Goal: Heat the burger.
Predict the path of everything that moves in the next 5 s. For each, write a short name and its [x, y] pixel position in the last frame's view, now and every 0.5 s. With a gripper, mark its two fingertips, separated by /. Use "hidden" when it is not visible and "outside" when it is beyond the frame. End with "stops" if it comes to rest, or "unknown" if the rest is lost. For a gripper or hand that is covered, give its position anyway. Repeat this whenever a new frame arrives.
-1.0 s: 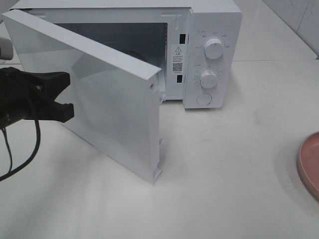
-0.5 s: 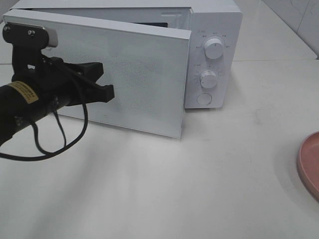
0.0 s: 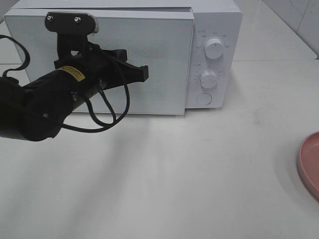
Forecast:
black robot gripper: [126, 55]/[148, 73] [139, 54]/[164, 69] [148, 64]/[172, 79] [157, 76]/[178, 93] [165, 89]/[184, 107] [159, 118]/[163, 146] [83, 109]/[88, 149] [12, 88]/[22, 133] outside outside outside

